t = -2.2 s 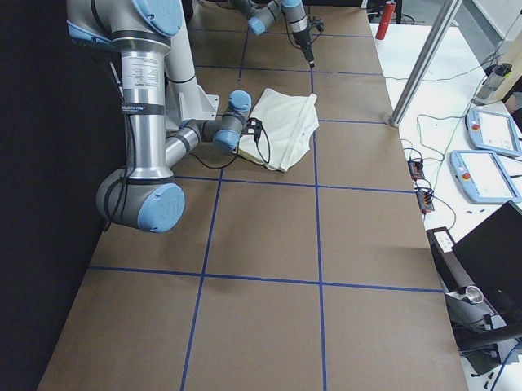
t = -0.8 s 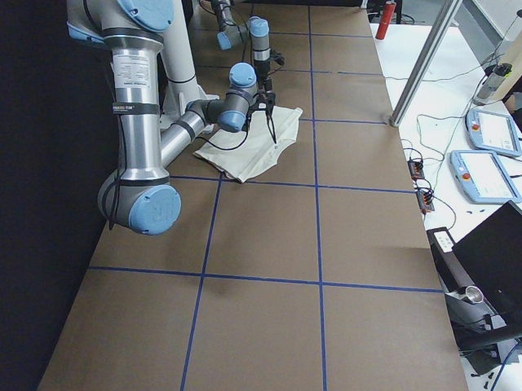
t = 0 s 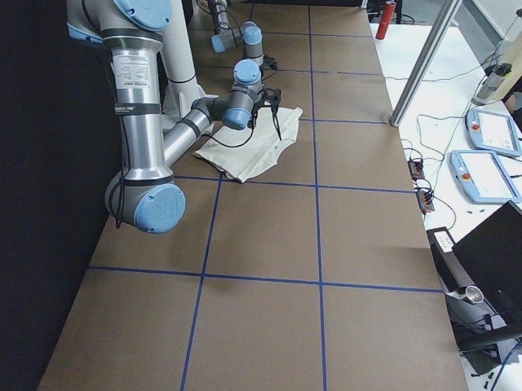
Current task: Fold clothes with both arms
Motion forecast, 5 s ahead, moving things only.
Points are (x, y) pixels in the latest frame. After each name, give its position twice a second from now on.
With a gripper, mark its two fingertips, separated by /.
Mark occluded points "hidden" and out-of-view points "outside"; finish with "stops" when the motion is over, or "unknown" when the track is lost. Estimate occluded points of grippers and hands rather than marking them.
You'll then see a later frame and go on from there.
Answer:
cream cloth garment: (250, 143) (250, 143) (250, 143) (250, 143) (250, 143) (250, 143) (250, 143) (250, 143) (250, 143) (256, 139) (269, 132)
robot's left gripper: (255, 95)/(261, 101) (255, 95)/(260, 101) (255, 99)/(256, 101) (255, 99)/(256, 100) (253, 95)/(258, 101) (251, 93)/(258, 101) (250, 94)/(257, 103) (252, 98)/(255, 102) (253, 100)/(253, 100) (260, 97)/(260, 97) (281, 92)/(281, 92)

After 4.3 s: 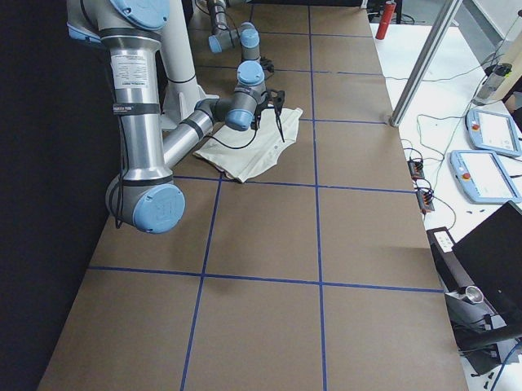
cream cloth garment: (250, 143) (263, 136) (277, 129) (291, 122) (293, 121) stops
robot's left gripper: (254, 100)/(254, 100) (270, 93)/(270, 93) (299, 93)/(299, 93) (328, 95)/(328, 95) (337, 98)/(337, 98) (339, 94)/(341, 97) (332, 78)/(338, 86) (316, 59)/(319, 67) (302, 50)/(305, 57) (299, 53)/(301, 60) (298, 54)/(300, 61)
robot's right gripper: (262, 107)/(258, 127) (262, 107)/(257, 127) (262, 108)/(258, 128) (264, 108)/(260, 128) (265, 109)/(260, 129) (266, 112)/(261, 132) (270, 117)/(265, 135) (272, 114)/(268, 129) (262, 119)/(259, 132) (256, 125)/(254, 136) (253, 128)/(251, 139)

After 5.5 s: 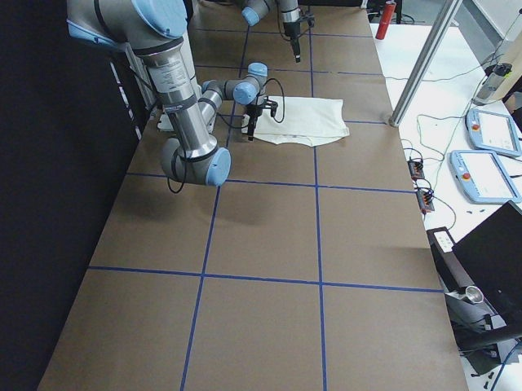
robot's left gripper: (296, 56)/(298, 63) (294, 58)/(296, 65) (291, 61)/(293, 68) (290, 62)/(292, 70) (289, 63)/(291, 71) (286, 65)/(289, 72) (267, 80)/(273, 87) (250, 93)/(257, 99) (247, 96)/(254, 103) (246, 99)/(252, 104) (248, 102)/(249, 103)
robot's right gripper: (253, 130)/(250, 140) (254, 133)/(251, 143) (258, 135)/(255, 145) (261, 137)/(258, 147) (267, 143)/(264, 153) (276, 127)/(275, 139) (276, 109)/(275, 123) stops

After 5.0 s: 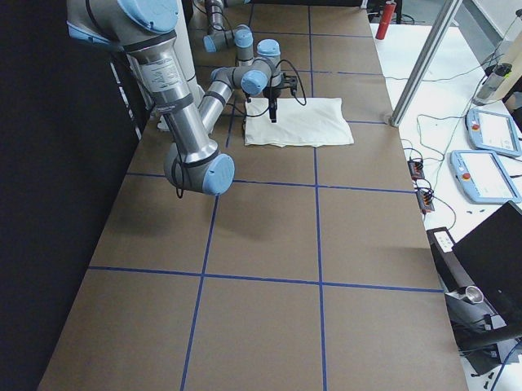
robot's left gripper: (248, 102)/(249, 103) (247, 101)/(247, 102) (247, 100)/(247, 100) (247, 100)/(247, 100) (246, 100)/(247, 100) (246, 100)/(246, 100) (246, 100)/(246, 100) (246, 100)/(246, 100) (246, 100)/(246, 101) (246, 100)/(246, 100) (243, 90)/(243, 91)
robot's right gripper: (274, 108)/(274, 122) (274, 108)/(274, 122) (266, 109)/(259, 123) (258, 118)/(248, 130) (256, 127)/(246, 138) (256, 129)/(245, 140) (255, 130)/(244, 141) (253, 133)/(245, 141) (251, 135)/(248, 137) (251, 132)/(251, 132) (248, 125)/(248, 125)

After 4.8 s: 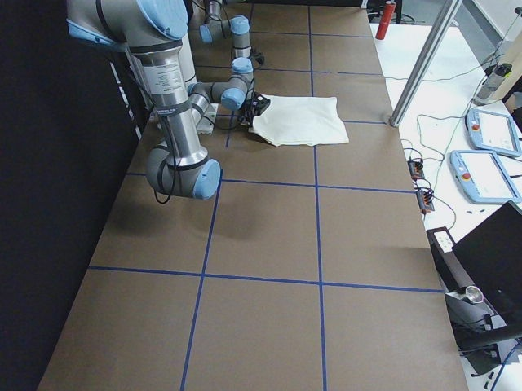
robot's left gripper: (245, 95)/(245, 95) (235, 82)/(235, 83) (233, 80)/(233, 80) (258, 72)/(258, 73) (296, 80)/(296, 80) (314, 84)/(315, 85) (317, 78)/(322, 84) (308, 84)/(312, 87) (300, 95)/(303, 95) (290, 99)/(292, 98) (272, 98)/(273, 97)
robot's right gripper: (250, 126)/(250, 126) (239, 119)/(238, 119) (241, 112)/(240, 113) (275, 108)/(274, 109) (305, 115)/(304, 115) (320, 124)/(318, 127) (335, 114)/(327, 128) (346, 113)/(338, 129) (351, 113)/(344, 129) stops

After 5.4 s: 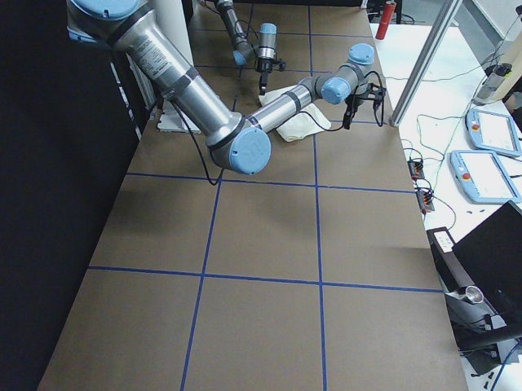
robot's left gripper: (261, 98)/(262, 97) (266, 78)/(267, 76) (300, 43)/(301, 41) (322, 6)/(323, 9) outside outside outside outside outside outside outside
robot's right gripper: (354, 112)/(347, 128) (349, 117)/(343, 133) (351, 138)/(347, 157) (347, 185)/(350, 206) (327, 234)/(335, 260) (304, 245)/(309, 275) (298, 240)/(303, 270) (293, 242)/(298, 272) (287, 248)/(290, 279) stops

